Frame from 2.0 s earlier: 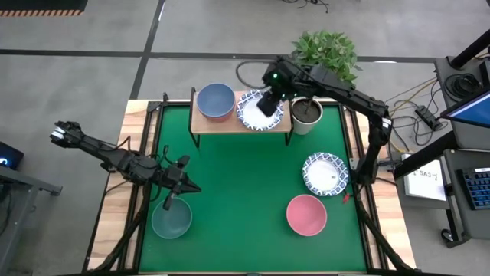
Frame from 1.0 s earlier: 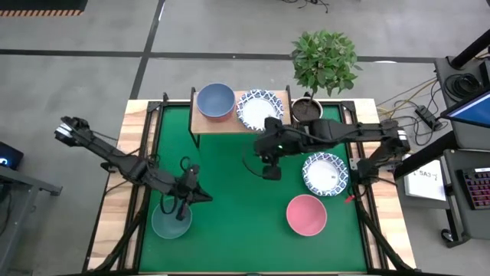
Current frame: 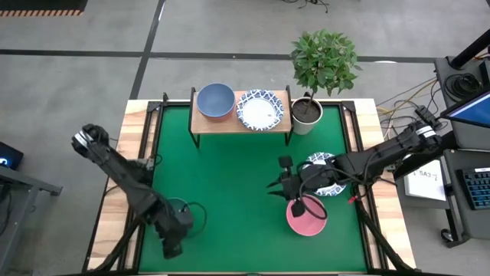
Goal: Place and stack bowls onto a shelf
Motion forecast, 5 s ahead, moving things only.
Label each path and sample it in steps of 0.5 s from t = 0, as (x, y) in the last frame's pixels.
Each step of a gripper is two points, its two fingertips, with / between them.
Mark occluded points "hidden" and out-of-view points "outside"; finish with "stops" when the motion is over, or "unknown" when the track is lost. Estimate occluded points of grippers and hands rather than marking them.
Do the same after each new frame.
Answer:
teal bowl: (171, 219) (171, 219) (172, 218) (173, 218) (173, 218) (173, 218) (207, 179) (220, 127) (216, 94) stops
robot's left gripper: (174, 245)/(175, 247) (160, 248)/(162, 254) (167, 237)/(167, 243) (171, 232)/(171, 239) (173, 235)/(173, 242) (175, 239)/(175, 240) (209, 200)/(209, 200) (218, 148)/(218, 148) (210, 113)/(210, 113) (211, 111)/(211, 111) (214, 109)/(214, 111)

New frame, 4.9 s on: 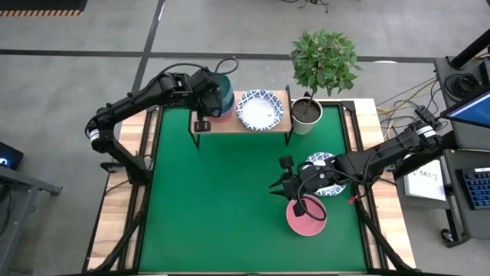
robot's left gripper: (214, 110)/(214, 110) (214, 106)/(214, 112) (215, 99)/(216, 107) (219, 94)/(220, 95) (223, 106)/(223, 106) (218, 107)/(218, 107) (208, 109)/(208, 109) (206, 112)/(206, 112) (208, 157)/(208, 157) (208, 167)/(208, 167) (209, 168)/(209, 168)
robot's right gripper: (269, 193)/(268, 189) (269, 193)/(268, 189) (269, 193)/(268, 189) (269, 193)/(268, 189) (269, 193)/(268, 189) (269, 193)/(268, 189) (269, 193)/(268, 189) (268, 193)/(267, 189) (270, 173)/(271, 170) (283, 180)/(285, 177) (299, 182)/(301, 180)

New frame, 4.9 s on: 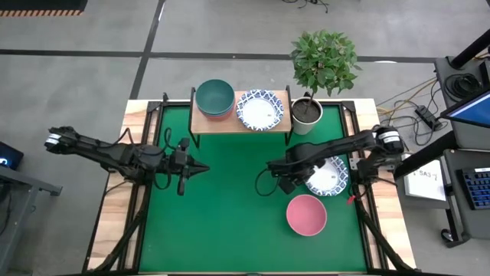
blue patterned paper bowl: (325, 174) (325, 174) (326, 174) (330, 173) (331, 170) (332, 168) (295, 167) (280, 166) stops
blue patterned paper bowl: (325, 175) (325, 175) (326, 175) (330, 174) (331, 171) (332, 169) (295, 168) (280, 167) stops
robot's right gripper: (299, 181)/(301, 179) (302, 180)/(304, 178) (303, 177)/(305, 175) (305, 177)/(308, 176) (306, 180)/(311, 176) (311, 179)/(313, 177) (285, 178)/(286, 177) (267, 181)/(269, 178) (270, 192)/(271, 186) (273, 189)/(274, 184) (273, 188)/(273, 187)

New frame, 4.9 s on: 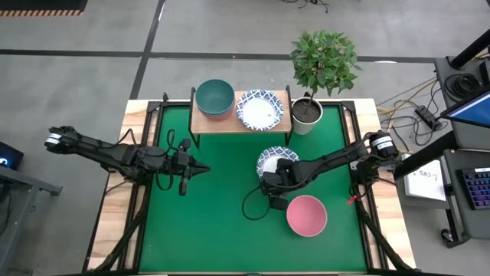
blue patterned paper bowl: (278, 166) (276, 161) (267, 145) (256, 123) (257, 113) (258, 107) stops
robot's right gripper: (274, 188)/(274, 186) (271, 184)/(271, 184) (265, 167)/(265, 167) (261, 135)/(261, 135) (261, 123)/(261, 120) (255, 129)/(257, 120) (258, 126)/(259, 125) (255, 154)/(255, 154) (265, 205)/(269, 200) (285, 230)/(292, 224) (288, 229)/(290, 227)

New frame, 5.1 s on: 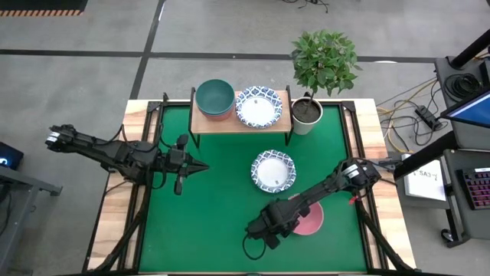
pink bowl: (304, 215) (283, 218) (245, 178) (234, 127) (223, 88) (214, 97) (214, 97) (215, 97) stops
robot's left gripper: (208, 167)/(208, 167) (208, 167)/(208, 167) (208, 167)/(208, 167) (208, 167)/(208, 167) (197, 140)/(197, 140) (196, 137)/(196, 137) (202, 115)/(202, 115) (213, 99)/(213, 99) (215, 105)/(215, 105) (220, 112)/(220, 112) (223, 107)/(223, 107)
robot's right gripper: (290, 230)/(290, 230) (277, 247)/(277, 247) (247, 201)/(247, 201) (232, 127)/(232, 127) (227, 107)/(227, 107) (224, 109)/(225, 103) (224, 123)/(224, 119) (232, 150)/(232, 148) (241, 153)/(241, 151) stops

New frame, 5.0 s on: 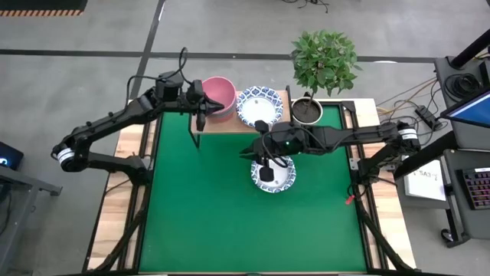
robot's left gripper: (223, 107)/(223, 107) (212, 97)/(212, 97) (204, 94)/(204, 94) (201, 91)/(201, 91) (201, 92)/(201, 92) (203, 100)/(203, 100) (199, 114)/(199, 114) (184, 146)/(184, 146) stops
robot's right gripper: (240, 156)/(240, 154) (237, 108)/(238, 106) (236, 97)/(237, 95) (236, 93)/(237, 91) (234, 93)/(235, 91) (233, 94)/(234, 93) (234, 112)/(234, 110) (262, 139)/(262, 139) (274, 175)/(274, 174) (275, 194)/(275, 187) (273, 194)/(272, 189)

